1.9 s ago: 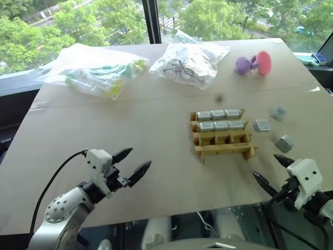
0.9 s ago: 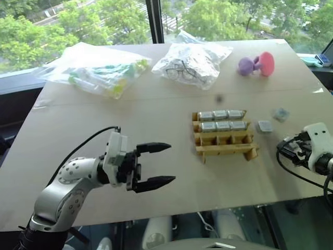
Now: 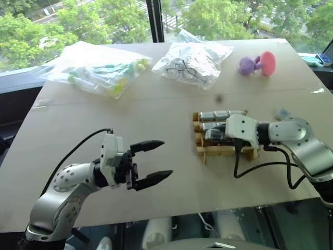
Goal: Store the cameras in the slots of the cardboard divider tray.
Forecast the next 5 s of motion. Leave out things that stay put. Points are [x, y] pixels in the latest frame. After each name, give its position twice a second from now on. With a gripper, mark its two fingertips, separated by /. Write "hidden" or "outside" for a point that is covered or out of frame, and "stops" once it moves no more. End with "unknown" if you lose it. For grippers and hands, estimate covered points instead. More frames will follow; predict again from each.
left gripper: [165, 142]/[173, 171] [162, 144]/[173, 171] [162, 143]/[173, 171] [168, 141]/[176, 170] [168, 138]/[176, 167] [168, 138]/[177, 166] [167, 139]/[176, 166] [164, 140]/[174, 167] [163, 141]/[173, 168] [164, 141]/[174, 168] [164, 137]/[174, 164]
right gripper: [209, 140]/[214, 128] [206, 145]/[209, 132] [210, 151]/[209, 127] [248, 130]/[268, 114] [256, 123]/[275, 114] [261, 117]/[280, 110] [271, 111]/[288, 107] [269, 111]/[287, 108] [270, 113]/[288, 110] [274, 114]/[291, 110] [277, 114]/[293, 108]

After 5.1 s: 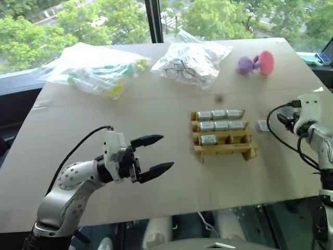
small gray camera cube: [287, 114] [238, 118] [213, 113] [222, 113] [231, 133] [225, 136] stops
small gray camera cube: [264, 126] hidden hidden hidden [264, 126] [264, 126] [264, 126] [267, 124] [267, 121] [213, 115] [207, 117]
left gripper: [164, 136]/[174, 162] [183, 104]/[195, 120] [210, 109]/[218, 113] [219, 110]/[225, 114] [230, 126]/[234, 135] [222, 128]/[225, 138] [198, 118]/[206, 134] [172, 129]/[182, 154] [170, 122]/[183, 143] [200, 105]/[208, 106] [202, 109]/[207, 110]
right gripper: [277, 115]/[293, 107] [236, 129]/[245, 110] [209, 122]/[216, 103] [224, 133]/[240, 103] [268, 149]/[279, 121] [266, 149]/[279, 123] [265, 131]/[287, 118] [258, 129]/[276, 120] [260, 125]/[276, 117] [211, 124]/[219, 105] [204, 132]/[211, 107]

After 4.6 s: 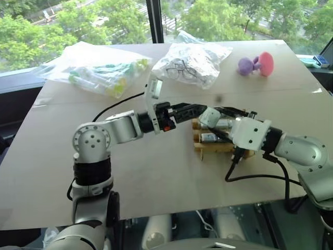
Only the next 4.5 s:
small gray camera cube: [210, 117] [206, 117] [206, 116] [217, 109] [230, 103] [240, 106] [239, 115] [239, 124] [240, 132] [240, 137]
left gripper: [201, 106]/[208, 107] [202, 109]/[207, 111] [204, 111]/[209, 113] [216, 103]/[221, 105] [229, 98]/[234, 100] [241, 100]/[246, 103] [239, 110]/[243, 114] [240, 116]/[244, 124] [240, 122]/[245, 133] [247, 117]/[255, 134]
right gripper: [208, 128]/[215, 108] [203, 133]/[211, 107] [204, 137]/[215, 106] [234, 135]/[252, 110] [262, 135]/[286, 115] [276, 142]/[303, 124] [274, 153]/[299, 132] [273, 159]/[298, 138] [273, 165]/[297, 144] [271, 170]/[293, 148]

